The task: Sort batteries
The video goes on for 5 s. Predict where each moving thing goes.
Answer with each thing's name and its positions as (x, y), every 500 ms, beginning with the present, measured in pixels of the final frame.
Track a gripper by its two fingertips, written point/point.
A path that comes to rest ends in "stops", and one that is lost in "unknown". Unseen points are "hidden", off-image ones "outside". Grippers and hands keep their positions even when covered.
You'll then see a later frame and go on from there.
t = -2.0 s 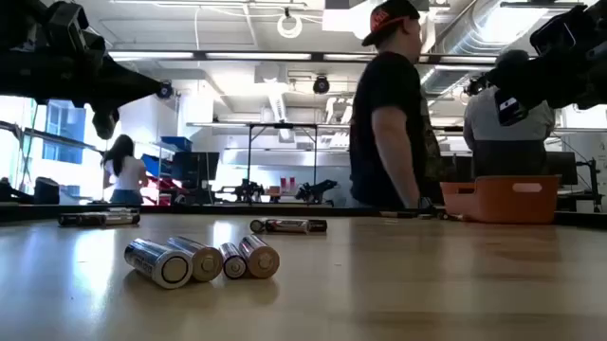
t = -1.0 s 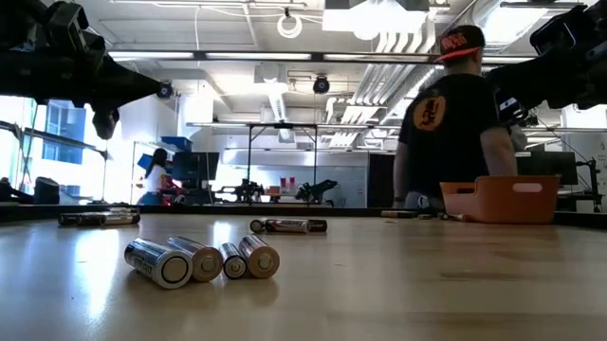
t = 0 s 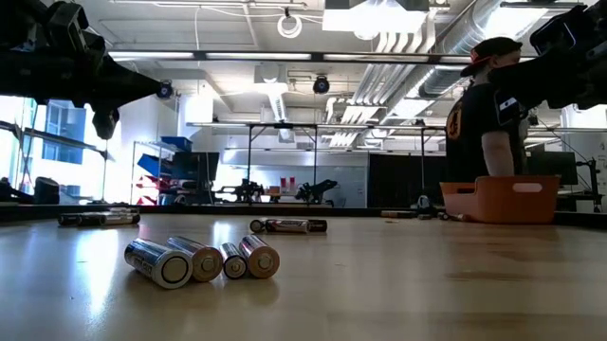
robot's right gripper: (489, 76)/(489, 76) (489, 76)/(489, 76) (488, 76)/(488, 76) outside outside outside outside outside outside outside (596, 193)/(596, 193)

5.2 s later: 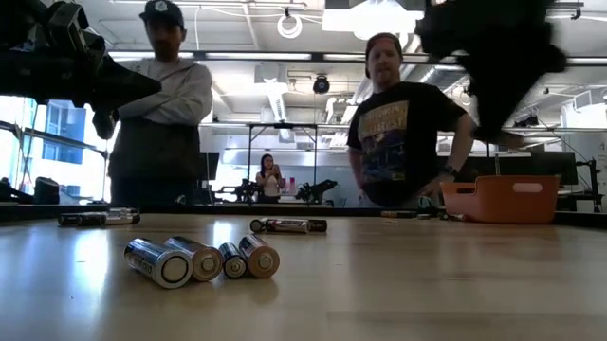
robot's right gripper: (475, 136)/(477, 136) (472, 151)/(474, 151) (476, 184)/(488, 181) (442, 145)/(460, 150) outside outside outside (484, 134)/(486, 134) (463, 150)/(464, 149) (490, 182)/(502, 177) (407, 122)/(424, 126)

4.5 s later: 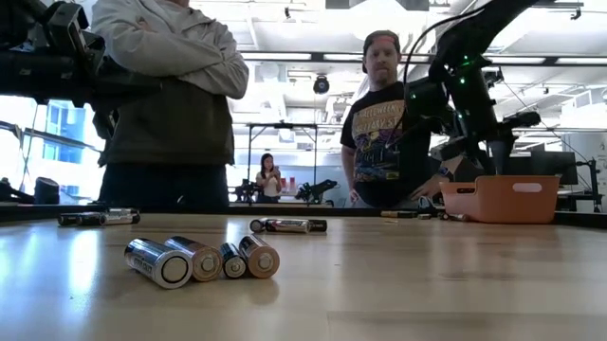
silver Amazon AA battery: (158, 262) (158, 262) (158, 262) (158, 262) (131, 267) (90, 273) (48, 279) hidden hidden hidden hidden
copper-top AA battery: (195, 259) (195, 259) (195, 259) (195, 259) (175, 261) (144, 264) (114, 267) hidden hidden hidden hidden
black and silver AAA battery: (232, 260) (232, 260) (232, 260) (232, 260) (219, 262) (200, 263) (180, 265) (177, 266) (174, 266) stops
copper-top AA battery: (259, 257) (259, 257) (259, 257) (259, 257) (267, 256) (280, 254) (293, 253) hidden hidden hidden hidden
robot's right gripper: (490, 182)/(502, 177) (407, 122)/(424, 126) (342, 123)/(370, 144) (258, 163)/(314, 181) (222, 211)/(287, 222) (254, 222)/(314, 227) (317, 259)/(363, 252) (351, 167)/(351, 167) (272, 109)/(272, 109) (156, 38)/(156, 38) (74, 30)/(74, 30)

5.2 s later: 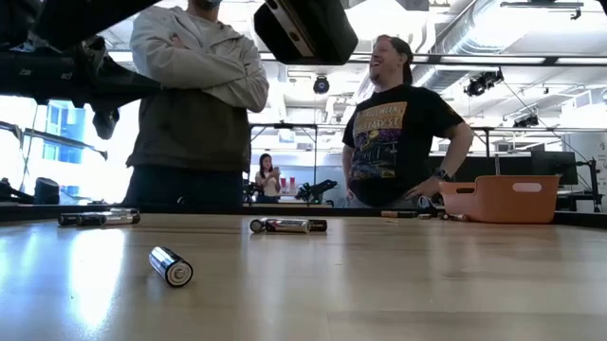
silver Energizer battery: (287, 226) (287, 226) (287, 226) (287, 226) (287, 226) (287, 226) (269, 227) stops
black and copper battery: (258, 225) (258, 225) (258, 225) (258, 225) (258, 225) (258, 225) (250, 225) (254, 223) (244, 212) (180, 133) (123, 59)
black and copper battery: (306, 225) (306, 225) (306, 225) (306, 225) (306, 225) (306, 225) (312, 224) (315, 221) stops
black and copper battery: hidden hidden hidden hidden hidden hidden (290, 222) (295, 220) (299, 218) (302, 216) (304, 215)
robot's left gripper: (162, 90)/(162, 90) (162, 90)/(162, 90) (162, 90)/(162, 90) (162, 90)/(162, 90) (162, 90)/(162, 90) (162, 90)/(162, 90) (162, 90)/(162, 90) (162, 90)/(162, 90) (162, 90)/(162, 90) (162, 90)/(162, 90) (159, 41)/(159, 41)
robot's right gripper: (79, 36)/(79, 36) (99, 51)/(99, 51) (142, 80)/(142, 80) (250, 141)/(280, 153) (234, 171)/(269, 176) (245, 198)/(273, 202) (241, 212)/(269, 215) (243, 227)/(271, 230) (250, 222)/(253, 223) (182, 129)/(185, 130) (108, 28)/(110, 31)

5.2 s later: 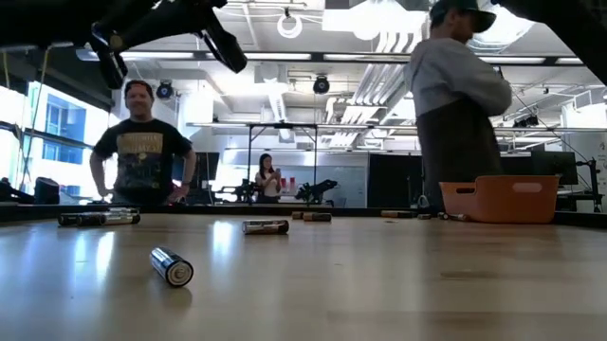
black and copper battery: (107, 40) (192, 21) (215, 22) hidden hidden hidden (19, 80) hidden hidden hidden hidden
black and copper battery: hidden hidden hidden hidden hidden (127, 220) (172, 218) (199, 216) (218, 214) (229, 213) (238, 213)
robot's left gripper: (159, 17)/(159, 17) outside outside outside (61, 172)/(61, 172) (39, 23)/(39, 23) (73, 5)/(73, 5) (71, 3)/(71, 3) (127, 100)/(127, 100) (176, 85)/(177, 78) (152, 84)/(110, 71)
robot's right gripper: (114, 30)/(117, 33) (209, 23)/(211, 25) (226, 27)/(228, 28) (229, 25)/(230, 27) (263, 18)/(264, 19) outside (9, 78)/(13, 83) outside/(45, 69) outside/(258, 14) (313, 52)/(313, 70) outside/(335, 20)

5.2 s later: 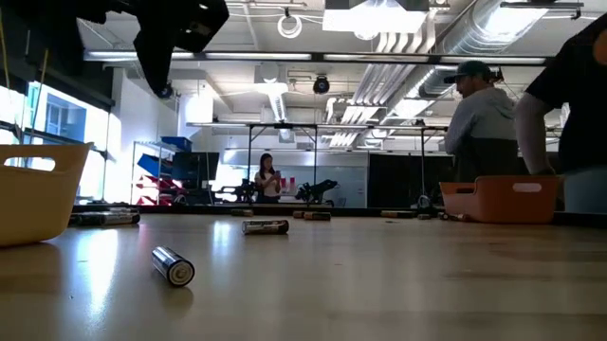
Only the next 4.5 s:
silver Amazon AA battery: hidden hidden hidden (25, 247) (63, 203) hidden hidden hidden hidden hidden
black and silver AAA battery: (174, 266) (174, 266) (174, 266) (174, 266) (174, 266) (237, 252) (305, 237) (330, 228) (344, 224) (352, 222)
robot's left gripper: (154, 89)/(74, 72) (98, 178)/outside (79, 263)/outside (62, 277)/outside (52, 234)/(36, 234) (158, 143)/(157, 143) (41, 82)/(40, 81) outside stops

